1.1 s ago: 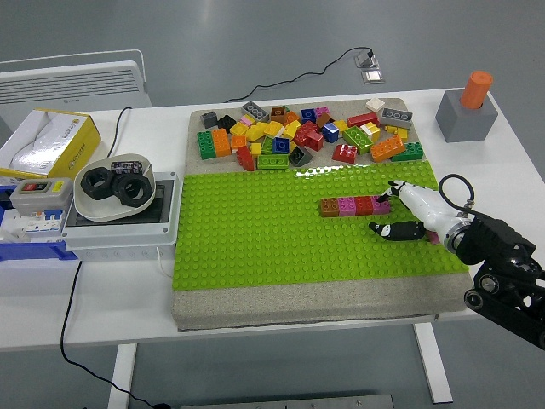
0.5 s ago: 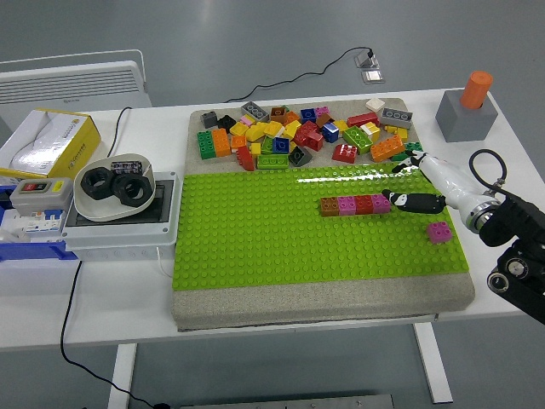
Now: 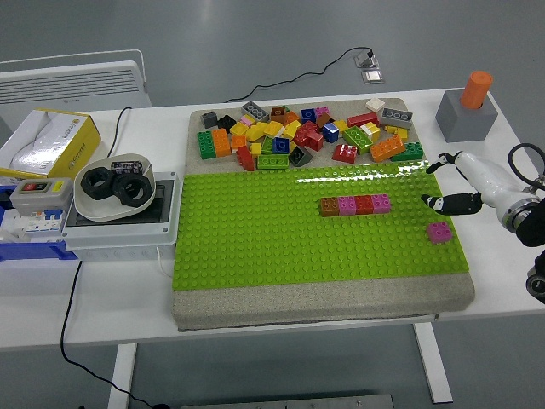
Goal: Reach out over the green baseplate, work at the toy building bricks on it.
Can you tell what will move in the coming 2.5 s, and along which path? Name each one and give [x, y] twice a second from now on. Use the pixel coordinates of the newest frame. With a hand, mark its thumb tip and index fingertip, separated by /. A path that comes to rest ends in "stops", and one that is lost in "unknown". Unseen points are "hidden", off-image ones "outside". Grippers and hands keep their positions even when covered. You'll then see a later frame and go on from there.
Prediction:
white and black robot hand: [422, 197]/[427, 172] [420, 199]/[424, 174] [416, 199]/[423, 175] [416, 197]/[422, 174] [445, 209]/[446, 183] [430, 209]/[431, 186]

